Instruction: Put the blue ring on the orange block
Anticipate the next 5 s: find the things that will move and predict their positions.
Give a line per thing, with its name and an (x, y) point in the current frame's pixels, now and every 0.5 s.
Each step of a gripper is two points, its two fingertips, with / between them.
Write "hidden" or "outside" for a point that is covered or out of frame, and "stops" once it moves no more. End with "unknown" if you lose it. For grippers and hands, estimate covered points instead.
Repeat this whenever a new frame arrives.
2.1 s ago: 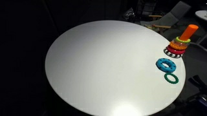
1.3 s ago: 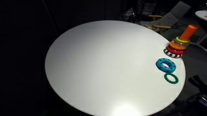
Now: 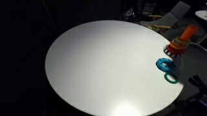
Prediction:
blue ring: (166, 65) (166, 65) (166, 65) (166, 65) (166, 65) (166, 65) (166, 65) (166, 65) (168, 61) (170, 56) (172, 51)
gripper: outside outside outside/(205, 51) (202, 53)/(192, 59) (195, 57)/(184, 63) (189, 59)/(178, 65) (183, 57)/(173, 63) (179, 58)/(169, 64) (173, 61)/(169, 64) (171, 55)/(168, 57) (176, 47)/(173, 50)

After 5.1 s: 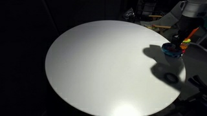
blue ring: (172, 50) (180, 35) (188, 24) (194, 20) (196, 22) (197, 24) (198, 26) (200, 28) (200, 29) (196, 33) (186, 39)
gripper: (177, 46)/(174, 48) (186, 32)/(182, 35) (195, 20)/(190, 22) (202, 16)/(198, 18) (206, 17)/(201, 19) (206, 19)/(201, 22) (206, 22)/(202, 24) outside/(204, 25) outside outside/(205, 28) outside/(205, 31)

